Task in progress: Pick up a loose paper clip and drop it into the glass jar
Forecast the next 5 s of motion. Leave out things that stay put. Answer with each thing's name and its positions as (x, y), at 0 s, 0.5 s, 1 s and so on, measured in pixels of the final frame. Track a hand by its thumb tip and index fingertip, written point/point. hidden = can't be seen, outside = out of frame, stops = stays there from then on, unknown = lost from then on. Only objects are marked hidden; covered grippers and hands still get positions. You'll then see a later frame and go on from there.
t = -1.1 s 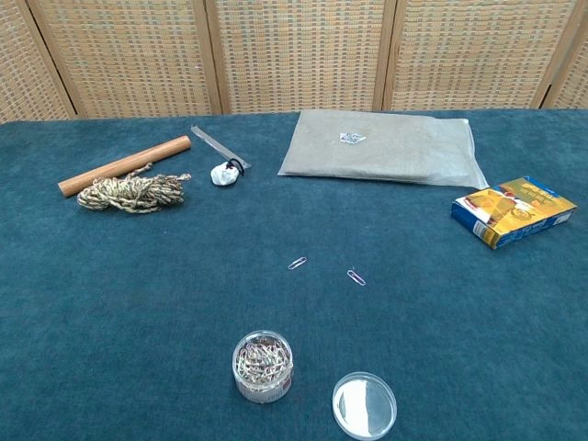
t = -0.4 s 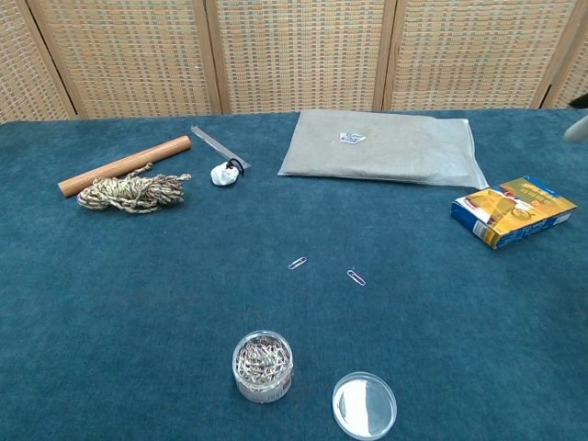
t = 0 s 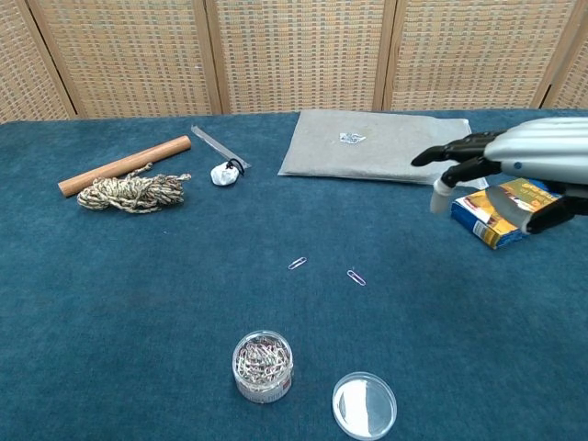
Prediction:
silver paper clip: (356, 277) (356, 277) (356, 277) (356, 277) (363, 279) (372, 280) stops
five-fingered robot hand: (490, 190)/(437, 210) (404, 226)/(370, 255) (370, 245)/(344, 272) (361, 250)/(337, 276) (382, 250)/(361, 276) (416, 251)/(395, 263) (411, 262)/(389, 252) (383, 273)/(368, 258) (375, 278)/(362, 264) (371, 283)/(359, 271) (368, 283)/(359, 276)

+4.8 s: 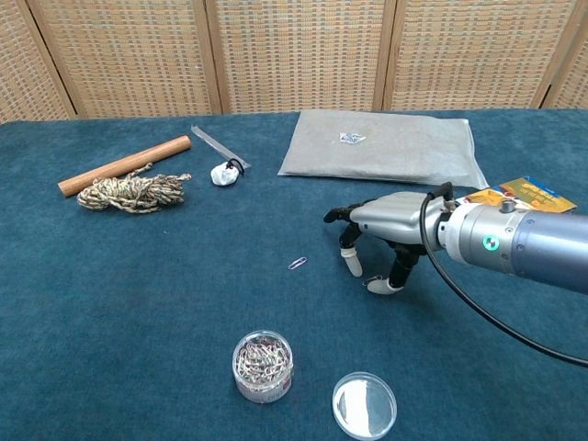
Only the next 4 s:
silver paper clip: (372, 280) (368, 274) (373, 272) (361, 254) (309, 311) (272, 334) (261, 346) (261, 355) (262, 356)
five-fingered robot hand: (369, 286)/(358, 275) (366, 279)/(359, 277) (369, 274)/(364, 277) (359, 256)/(352, 259) (309, 315)/(300, 320) (270, 338)/(263, 342) (260, 348)/(253, 352) (272, 365)/(252, 345) (355, 279)/(300, 229)

